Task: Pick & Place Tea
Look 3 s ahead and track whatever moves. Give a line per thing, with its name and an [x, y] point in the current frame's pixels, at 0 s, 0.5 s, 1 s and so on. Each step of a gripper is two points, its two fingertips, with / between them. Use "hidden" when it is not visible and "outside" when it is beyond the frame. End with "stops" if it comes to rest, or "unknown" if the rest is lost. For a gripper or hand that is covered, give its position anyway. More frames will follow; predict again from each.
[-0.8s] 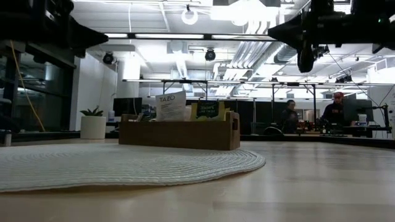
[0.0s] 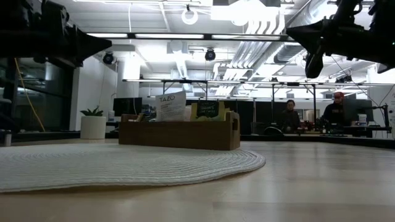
robot's left gripper: [110, 37]/[110, 37] [108, 42]/[108, 42] [108, 43]/[108, 43] [108, 59]/[108, 59] stops
robot's right gripper: [286, 30]/[285, 30] [304, 22]/[304, 22] [306, 33]/[306, 33] [300, 66]/[300, 67] [300, 71]/[300, 71] stops

